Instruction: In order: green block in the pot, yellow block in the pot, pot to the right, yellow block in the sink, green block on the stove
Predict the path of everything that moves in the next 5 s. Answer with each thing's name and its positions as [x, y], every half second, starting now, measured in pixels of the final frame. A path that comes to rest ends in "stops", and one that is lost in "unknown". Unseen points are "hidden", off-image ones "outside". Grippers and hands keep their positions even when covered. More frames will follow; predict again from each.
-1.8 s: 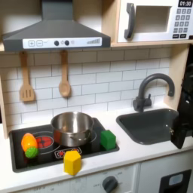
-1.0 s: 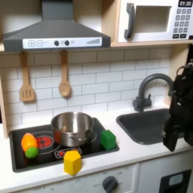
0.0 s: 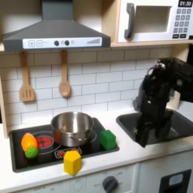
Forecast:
green block: [108, 140] [108, 140] [108, 140] [108, 140] [108, 140] [108, 140] [108, 140] [108, 140] [108, 140] [110, 140] [113, 139]
gripper: [151, 139] [139, 133] [130, 130] [123, 128] [116, 128] [113, 130] [112, 132] [111, 134] [112, 137] [113, 140] [113, 140]

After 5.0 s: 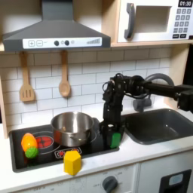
green block: [113, 139] [115, 137] [114, 127] [110, 115] [96, 109] [83, 110] [79, 112] [70, 126] [68, 129] stops
gripper: [113, 140] [115, 138] [115, 128] [110, 115] [93, 108] [81, 110] [78, 112] [76, 115] [77, 119] [77, 125] [80, 130]

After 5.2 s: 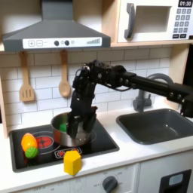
gripper: [80, 130] [81, 131] [84, 128] [88, 133] [85, 139] [80, 143] [79, 145] [78, 148] [76, 149] [75, 151] [74, 156]

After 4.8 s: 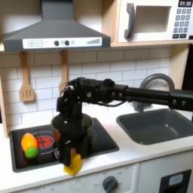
yellow block: [72, 163] [72, 163] [71, 164] [70, 164] [71, 162] [72, 161] [73, 151] [73, 140] [73, 131] [74, 125] [75, 119]
gripper: [74, 155] [74, 157] [74, 162] [75, 160] [76, 158] [76, 158] [78, 158] [78, 145] [77, 122] [78, 115] [78, 114]

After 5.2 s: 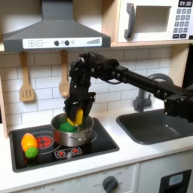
green block: [68, 129] [67, 130] [66, 130] [66, 130] [70, 130] [75, 131] [84, 132] [90, 133] [91, 133] [91, 133] [93, 133]
yellow block: [75, 116] [78, 125] [80, 133] [80, 133] [84, 133] [89, 134] [99, 134] [103, 135] [105, 136] [105, 136] [107, 137]
steel pot: [72, 129] [72, 129] [72, 129] [72, 129] [76, 130] [82, 130] [91, 131] [97, 132] [98, 132] [98, 132] [100, 133]
gripper: [78, 114] [81, 116] [82, 119] [86, 121] [89, 125] [96, 125] [106, 125] [111, 128] [110, 125] [108, 125] [110, 130]

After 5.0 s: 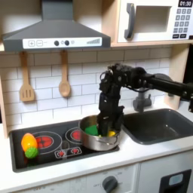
yellow block: [107, 137] [109, 137] [109, 137] [107, 136] [107, 136] [108, 136] [108, 137] [108, 137] [109, 137] [110, 137] [111, 136]
steel pot: [100, 133] [102, 134] [102, 134] [102, 134] [102, 134] [102, 134] [102, 134] [103, 134] [103, 134] stops
gripper: [110, 130] [112, 133] [113, 133] [114, 133] [114, 131] [114, 131] [112, 131] [110, 132] [110, 138] [109, 142] [110, 141]

